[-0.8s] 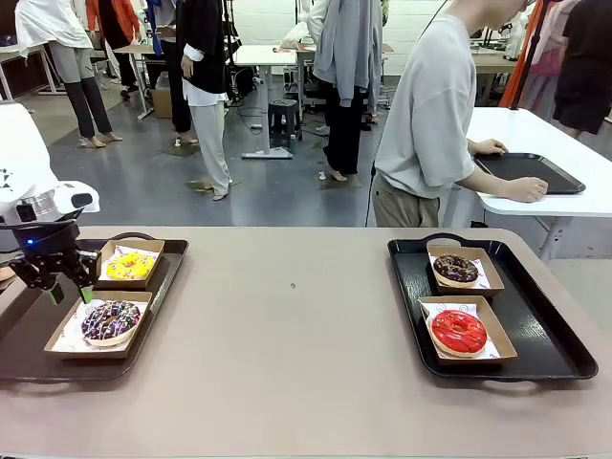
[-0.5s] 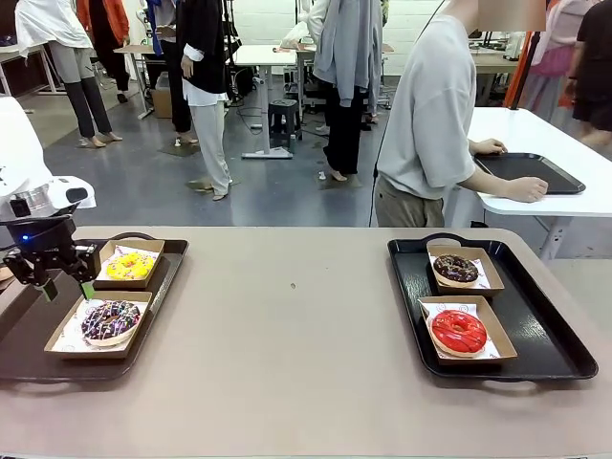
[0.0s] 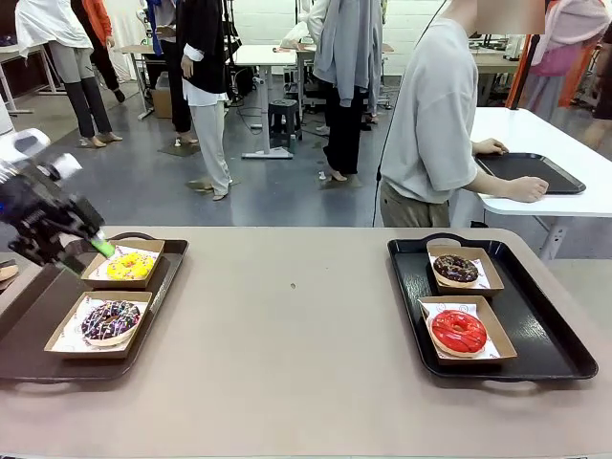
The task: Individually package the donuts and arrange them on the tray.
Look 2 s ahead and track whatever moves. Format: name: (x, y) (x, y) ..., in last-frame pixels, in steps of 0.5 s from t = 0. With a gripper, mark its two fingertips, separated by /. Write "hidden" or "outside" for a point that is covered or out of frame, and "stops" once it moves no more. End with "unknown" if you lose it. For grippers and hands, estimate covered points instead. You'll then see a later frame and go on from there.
robot's left gripper: (109, 257)/(83, 273) (23, 210)/(18, 239) outside outside outside

